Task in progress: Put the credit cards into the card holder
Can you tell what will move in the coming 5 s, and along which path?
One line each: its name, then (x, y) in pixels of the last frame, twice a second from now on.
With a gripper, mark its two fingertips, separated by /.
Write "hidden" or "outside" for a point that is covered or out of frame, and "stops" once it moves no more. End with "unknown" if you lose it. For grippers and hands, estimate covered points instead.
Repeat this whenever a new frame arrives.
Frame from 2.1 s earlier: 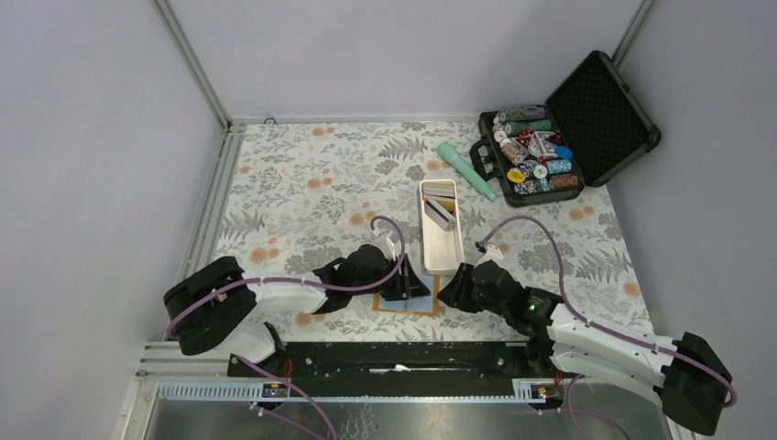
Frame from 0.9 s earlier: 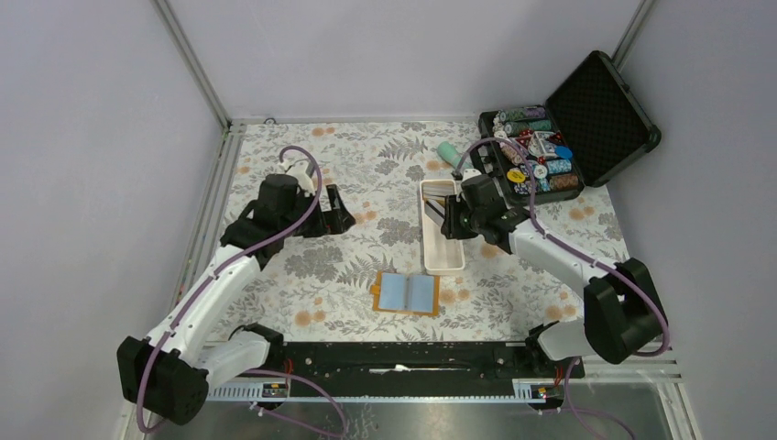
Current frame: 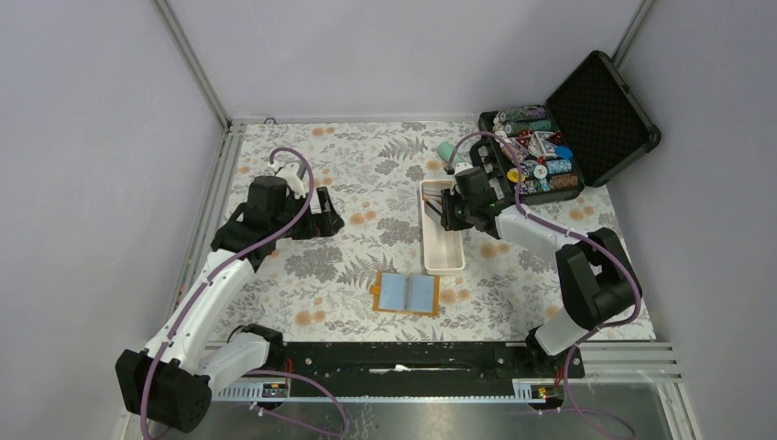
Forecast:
robot's left gripper: (310, 224)/(342, 222) (308, 224)/(341, 221) (309, 224)/(341, 220) (312, 223)/(343, 220) (326, 226)/(356, 223) (373, 237)/(401, 234) (406, 256)/(434, 252) (419, 254)/(440, 251) (423, 250)/(437, 248) stops

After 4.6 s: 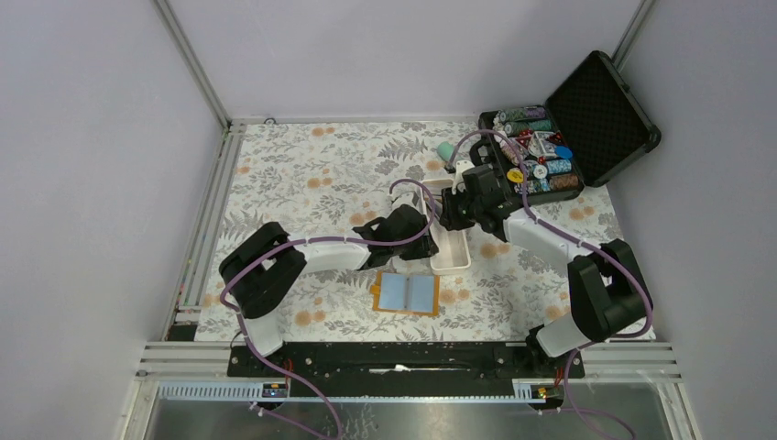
grey card with black stripe: (439, 210) hidden hidden (439, 212) (430, 237) (422, 262) (416, 283) (415, 289) (413, 292) stops
robot's left gripper: (426, 249)/(436, 248) (426, 249)/(436, 248) (426, 249)/(436, 248) (412, 247)/(440, 244) (388, 224)/(419, 222) (363, 265)/(390, 262) (360, 286)/(382, 281) (362, 291)/(382, 287) stops
robot's right gripper: (441, 221)/(448, 220) (440, 225)/(448, 223) (438, 222)/(439, 221) (448, 215)/(448, 215) (452, 225)/(452, 225) (431, 264)/(431, 264) (422, 290)/(422, 290) (421, 297)/(421, 297) (420, 300)/(420, 300) stops

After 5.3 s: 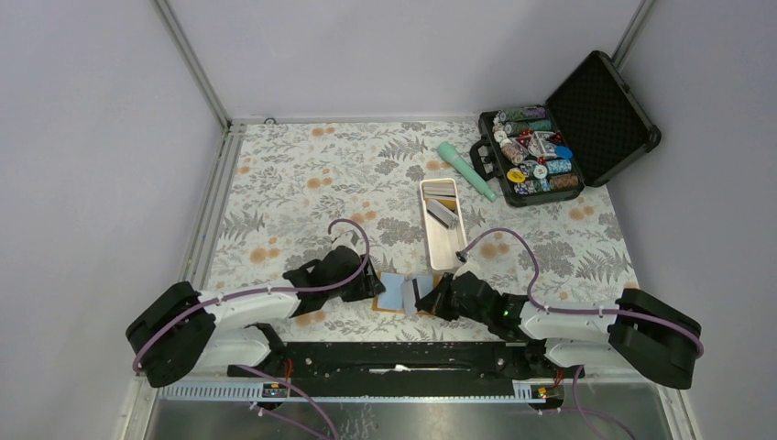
robot's right gripper: (417, 304)/(417, 304) (416, 303)/(416, 303) (416, 300)/(416, 300) (417, 298)/(417, 298) (417, 298)/(417, 298) (416, 297)/(416, 297) (415, 297)/(415, 297) (413, 297)/(414, 298) (412, 297)/(421, 301) (412, 296)/(427, 299) (417, 296)/(432, 297)

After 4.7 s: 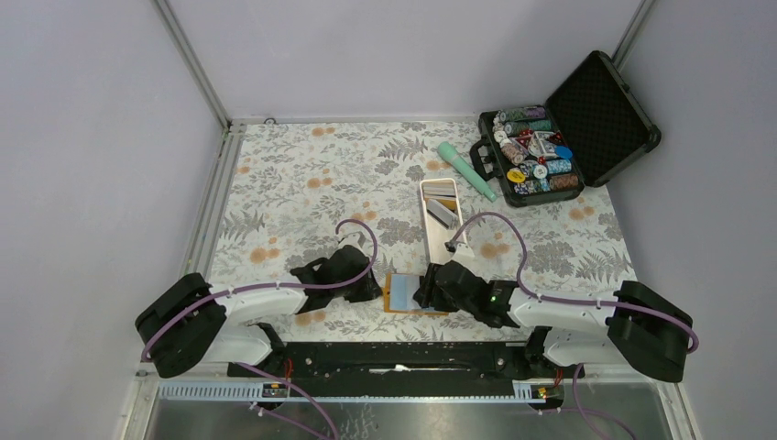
grey card with black stripe: (414, 292) (414, 292) (412, 292) (410, 292) (410, 291) (406, 290) (405, 289) (402, 289) (397, 287) stops
robot's right gripper: (415, 296)/(430, 298) (416, 295)/(431, 296) (410, 295)/(422, 296) (409, 295)/(421, 296) (409, 293)/(423, 294) (405, 292)/(419, 292) (404, 291)/(418, 291) (401, 290)/(414, 290) (396, 289)/(409, 289) stops

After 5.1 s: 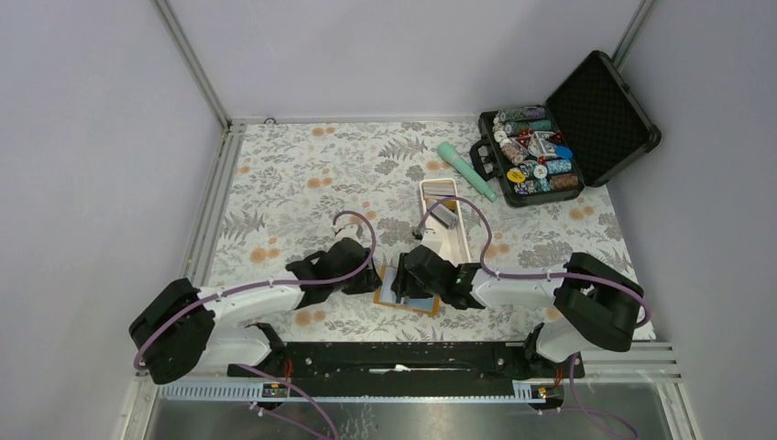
robot's left gripper: (369, 282)/(380, 281) (368, 280)/(379, 279) (341, 250)/(369, 246) (314, 218)/(347, 215) (308, 220)/(341, 217) stops
robot's right gripper: (393, 286)/(407, 286) (393, 286)/(408, 285) (428, 237)/(443, 236) (437, 222)/(448, 221) (442, 217)/(452, 215) (444, 218)/(453, 216) (444, 218)/(453, 216) (444, 218)/(454, 216) (444, 218)/(454, 216) (443, 219)/(451, 217) (438, 224)/(446, 221)

